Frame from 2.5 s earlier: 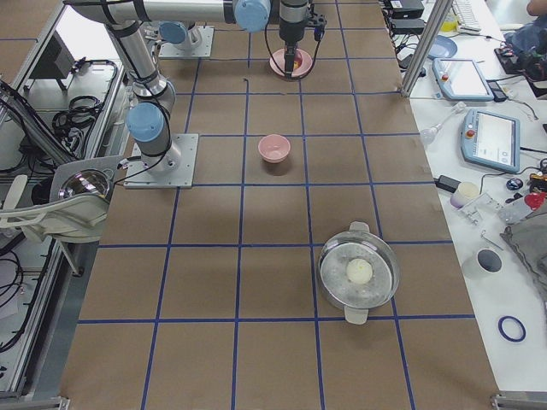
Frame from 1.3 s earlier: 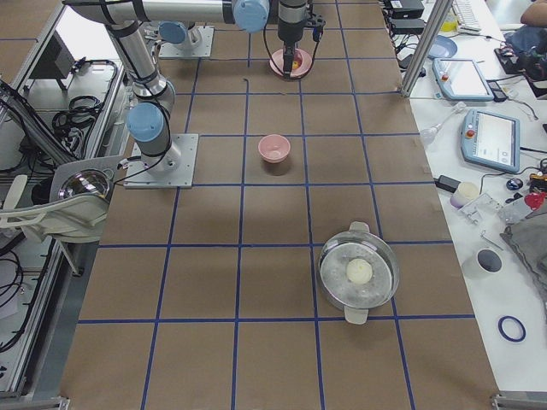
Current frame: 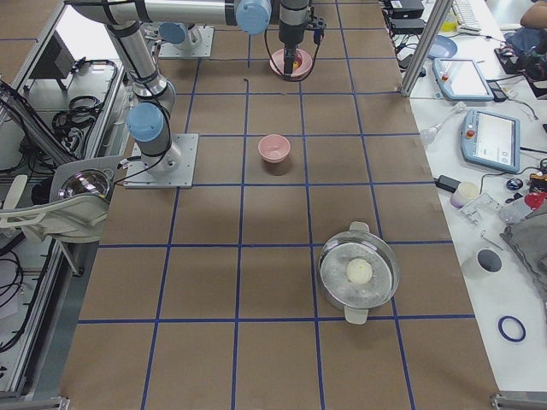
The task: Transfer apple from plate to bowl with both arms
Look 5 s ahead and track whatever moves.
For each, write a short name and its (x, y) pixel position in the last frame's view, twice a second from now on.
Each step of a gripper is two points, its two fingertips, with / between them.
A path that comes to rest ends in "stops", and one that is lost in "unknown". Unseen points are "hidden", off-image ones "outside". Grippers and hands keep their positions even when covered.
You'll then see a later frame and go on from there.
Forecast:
pink bowl: (274, 149) (274, 149) (274, 149) (274, 149) (274, 149) (273, 149) (273, 149) hidden hidden hidden (277, 102)
left gripper: (288, 79)/(288, 73) (295, 96)/(296, 91) (296, 121)/(300, 117) (289, 155)/(294, 151) (283, 158)/(288, 155) (277, 162)/(282, 160) (273, 162)/(277, 160) (276, 140)/(279, 139) (277, 126)/(281, 125) (277, 119)/(281, 117) (277, 113)/(281, 110)

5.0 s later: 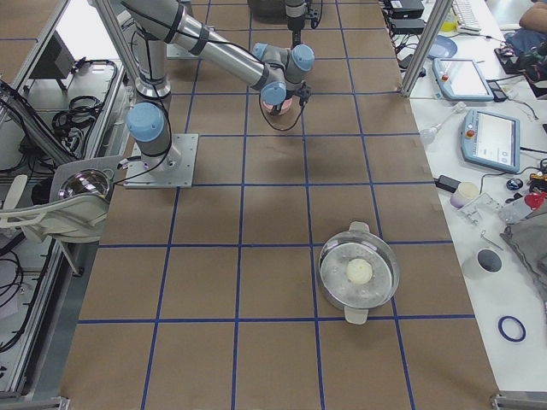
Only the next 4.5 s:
left gripper: (277, 113)/(281, 109) (281, 106)/(285, 101) (286, 98)/(288, 93) (288, 92)/(290, 86) (289, 87)/(290, 81) (289, 82)/(290, 76) (289, 78)/(289, 73) stops
right gripper: (296, 54)/(296, 49) (290, 62)/(290, 57) (283, 70)/(283, 65) (280, 79)/(280, 74) (279, 88)/(279, 83) (278, 98)/(278, 93) (278, 103)/(277, 98) outside outside outside

